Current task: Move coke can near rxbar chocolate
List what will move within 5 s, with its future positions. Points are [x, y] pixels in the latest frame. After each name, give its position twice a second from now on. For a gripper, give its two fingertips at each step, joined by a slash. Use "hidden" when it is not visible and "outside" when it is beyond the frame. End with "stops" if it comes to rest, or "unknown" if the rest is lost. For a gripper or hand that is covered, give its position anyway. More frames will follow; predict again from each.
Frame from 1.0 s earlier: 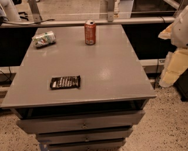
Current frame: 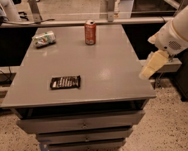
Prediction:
robot gripper with yellow fingers: [141, 77]/[149, 40] [127, 64]/[142, 37] [117, 55]/[135, 34] [111, 50]/[131, 32] [108, 47]/[128, 30] [101, 42]/[122, 26] [94, 38]/[114, 22] [89, 37]/[108, 21] [85, 35]/[104, 20] [83, 33]/[97, 24] [83, 33]/[93, 26]

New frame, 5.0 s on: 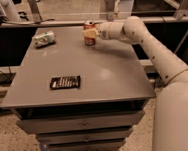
red coke can: [90, 33] [90, 34] [90, 39] [88, 48] [87, 56] [85, 59] [83, 62] stops
robot gripper with yellow fingers: [83, 33]/[93, 26] [84, 34]/[94, 27] [83, 40]/[93, 32] [81, 48]/[91, 39] [79, 57]/[90, 46] [77, 60]/[88, 50] [75, 63]/[87, 52] [74, 64]/[86, 53] [73, 65]/[87, 53] [78, 73]/[98, 49] [100, 68]/[120, 43]

